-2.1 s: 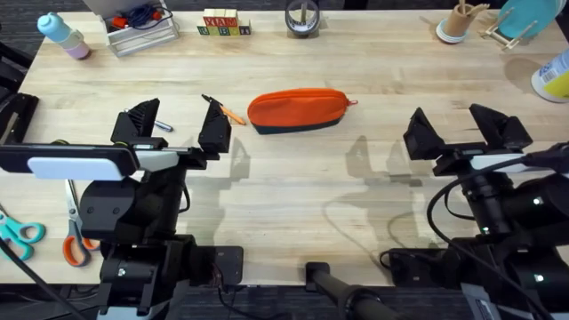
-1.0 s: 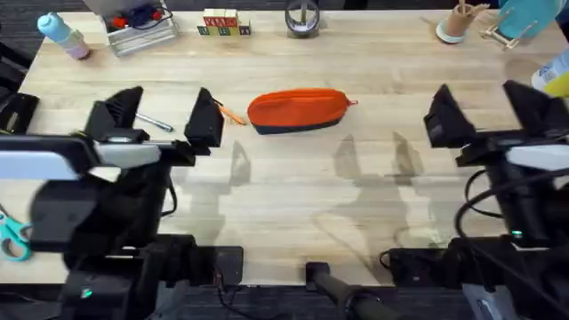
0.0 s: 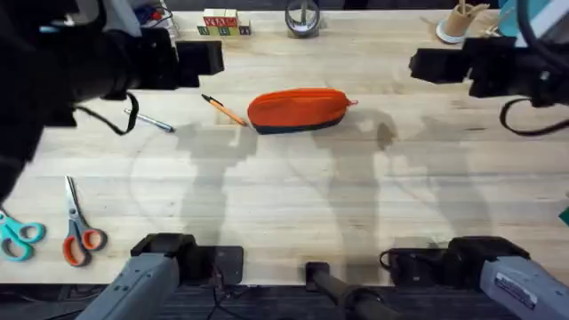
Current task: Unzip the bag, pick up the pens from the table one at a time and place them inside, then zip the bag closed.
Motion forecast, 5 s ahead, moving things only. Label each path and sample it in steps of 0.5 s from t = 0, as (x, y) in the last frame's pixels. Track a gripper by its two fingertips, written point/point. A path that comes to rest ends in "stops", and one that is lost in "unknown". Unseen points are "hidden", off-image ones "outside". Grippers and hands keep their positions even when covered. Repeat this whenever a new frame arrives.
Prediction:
robot's left gripper: (151, 55)/(206, 54) (167, 60)/(217, 59) (167, 62)/(217, 63) (196, 47)/(237, 75) (221, 46)/(243, 76) (238, 65)/(251, 91) (244, 73)/(254, 105) (258, 85)/(264, 118) (258, 87)/(263, 117) (260, 102)/(260, 102) (260, 102)/(260, 102)
robot's right gripper: (416, 60)/(462, 60) (400, 69)/(442, 70) stops

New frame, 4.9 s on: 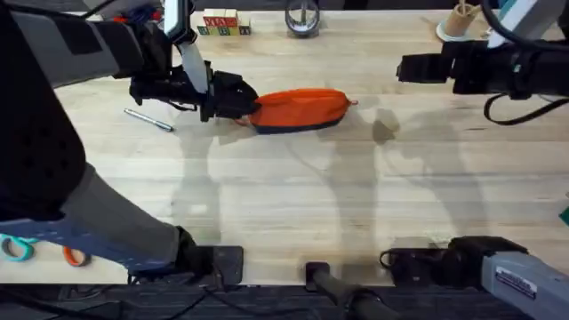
robot's right gripper: (402, 70)/(444, 71) (404, 68)/(446, 69) (397, 78)/(438, 55) (390, 88)/(422, 46) (391, 94)/(420, 51) (384, 99)/(398, 53) (383, 97)/(393, 58) (377, 95)/(386, 58) (369, 98)/(376, 61) (362, 103)/(369, 67) (351, 113)/(356, 79)

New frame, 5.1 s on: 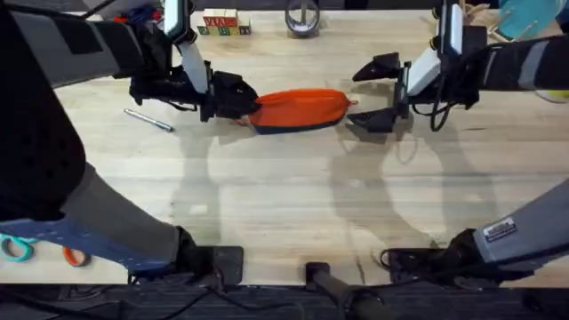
robot's right gripper: (350, 113)/(355, 80) (346, 119)/(350, 87) (342, 122)/(346, 89) (343, 122)/(348, 90) (342, 122)/(346, 89) (343, 105)/(343, 105) (343, 105)/(343, 105) (347, 101)/(347, 101) (356, 90)/(356, 90) (353, 90)/(353, 90) (347, 91)/(347, 91)

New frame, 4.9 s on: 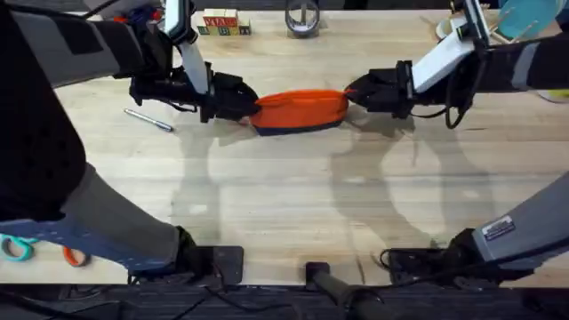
robot's right gripper: (348, 91)/(348, 91) (341, 94)/(341, 94) (331, 86)/(331, 86) (319, 93)/(319, 93) (316, 94)/(316, 94) (313, 96)/(313, 96) (310, 117)/(304, 82) (310, 117)/(304, 82) (316, 109)/(311, 77) (349, 64)/(351, 27) (358, 82)/(367, 48)

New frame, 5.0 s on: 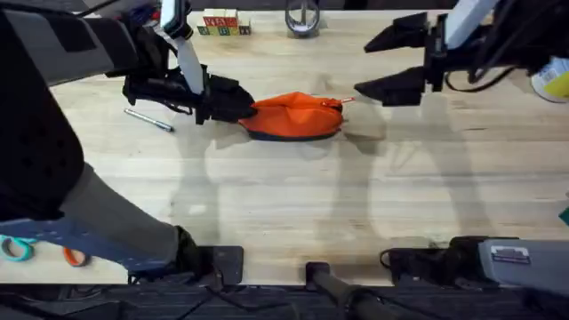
robot's right gripper: (358, 82)/(367, 48) (367, 93)/(378, 53) (367, 103)/(377, 70) (368, 108)/(379, 75) (360, 112)/(372, 77) (351, 115)/(362, 75) (350, 119)/(358, 78) (347, 125)/(352, 85) (340, 119)/(344, 83) (335, 118)/(338, 89) (332, 117)/(334, 94)

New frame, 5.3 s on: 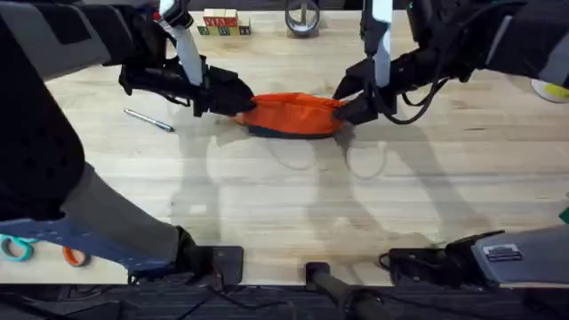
robot's right gripper: (332, 111)/(333, 100) (333, 106)/(333, 105) (335, 99)/(335, 99) (334, 95)/(334, 95) (316, 99)/(316, 99) (305, 93)/(305, 93) (281, 85)/(281, 85) (262, 79)/(262, 79) (242, 70)/(242, 70) (242, 70)/(242, 70) (267, 66)/(267, 65)

